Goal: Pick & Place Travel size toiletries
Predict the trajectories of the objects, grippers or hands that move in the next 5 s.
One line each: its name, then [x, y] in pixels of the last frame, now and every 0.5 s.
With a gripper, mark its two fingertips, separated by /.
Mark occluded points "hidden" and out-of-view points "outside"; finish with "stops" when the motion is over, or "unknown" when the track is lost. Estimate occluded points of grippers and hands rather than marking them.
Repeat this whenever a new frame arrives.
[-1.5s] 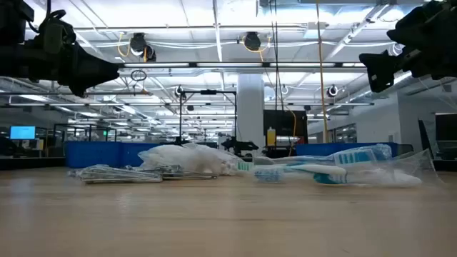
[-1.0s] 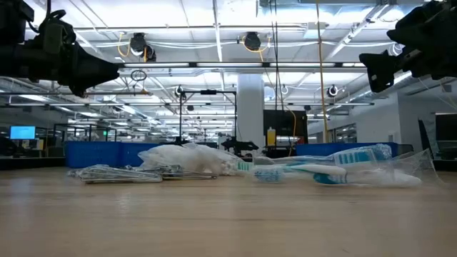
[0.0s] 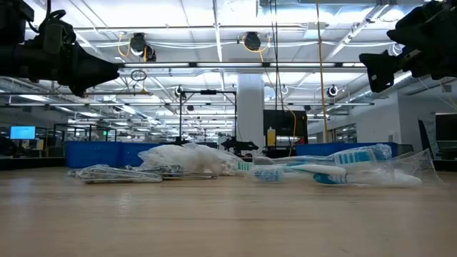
robot's right gripper: [387, 52]/[362, 71] [387, 52]/[362, 71] [387, 52]/[362, 71] [387, 52]/[362, 71] [387, 52]/[362, 71] [387, 52]/[362, 71] [387, 52]/[362, 71] [387, 52]/[362, 71] [380, 37]/[358, 60] [358, 48]/[346, 67] [340, 82]/[331, 93]

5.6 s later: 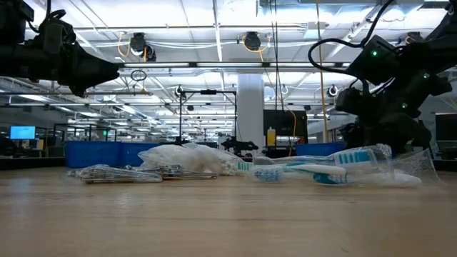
dark blue razor: hidden hidden [337, 127] [351, 120] [362, 116] [365, 117] [368, 118] hidden hidden hidden hidden
robot's right gripper: [350, 159]/[338, 159] [348, 163]/[344, 162] [335, 138]/[333, 138] [336, 107]/[337, 107] [365, 117]/[367, 117] [366, 122]/[369, 122] [368, 126]/[371, 127] [363, 121]/[366, 121] [358, 123]/[370, 124] [348, 115]/[361, 116] [346, 110]/[358, 112]

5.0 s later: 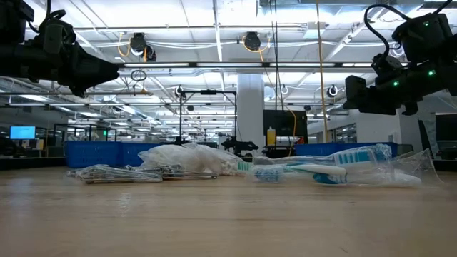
robot's right gripper: [346, 110]/[358, 112] [344, 107]/[356, 110] [334, 110]/[343, 114] [324, 99]/[330, 106] [307, 121]/[316, 125] [311, 154]/[323, 155] [315, 155]/[320, 155] [319, 157]/[320, 157] [315, 113]/[315, 113] [316, 108]/[317, 108] [336, 155]/[330, 150]

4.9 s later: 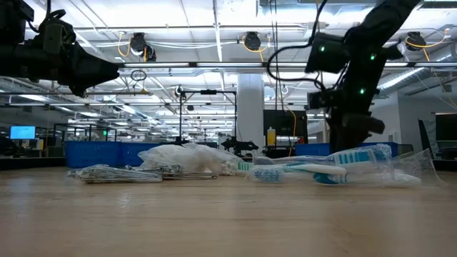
dark blue razor: hidden hidden hidden [329, 131] [346, 107] [357, 124] [364, 133] hidden hidden hidden hidden
robot's right gripper: [336, 150]/[331, 146] [342, 166]/[336, 164] [341, 166]/[340, 166] [317, 117]/[317, 118] [341, 107]/[342, 107] [356, 128]/[357, 128] [356, 132]/[365, 132] [312, 102]/[320, 106] [300, 101]/[302, 105] [285, 126]/[287, 126] [279, 145]/[280, 144]

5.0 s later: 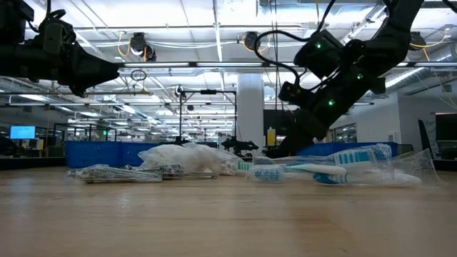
dark blue razor: hidden hidden hidden hidden hidden hidden hidden [298, 101] [336, 109] [365, 126] hidden
robot's right gripper: [279, 145]/[280, 144] [284, 153]/[284, 152] [287, 155]/[287, 154] [284, 152]/[284, 152] [283, 152]/[283, 151] [277, 145]/[277, 145] [273, 111]/[273, 111] [306, 95]/[307, 95] [340, 104]/[341, 104] [367, 120]/[369, 120] [369, 122]/[375, 123]

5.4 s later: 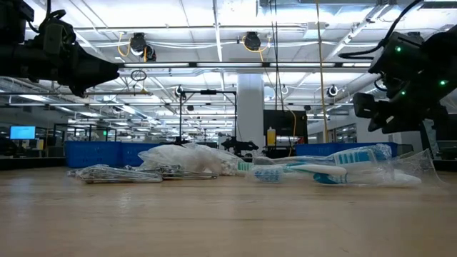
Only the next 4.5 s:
dark blue razor: hidden hidden hidden hidden hidden hidden [292, 104] [326, 116] [369, 130] hidden
robot's right gripper: [366, 124]/[376, 125] [305, 63]/[307, 69] [285, 120]/[288, 121] [288, 153]/[291, 153] [299, 161]/[300, 161] [302, 163]/[301, 163] [288, 106]/[289, 106] [338, 103]/[340, 103] [368, 126]/[369, 126] [367, 134]/[375, 134]

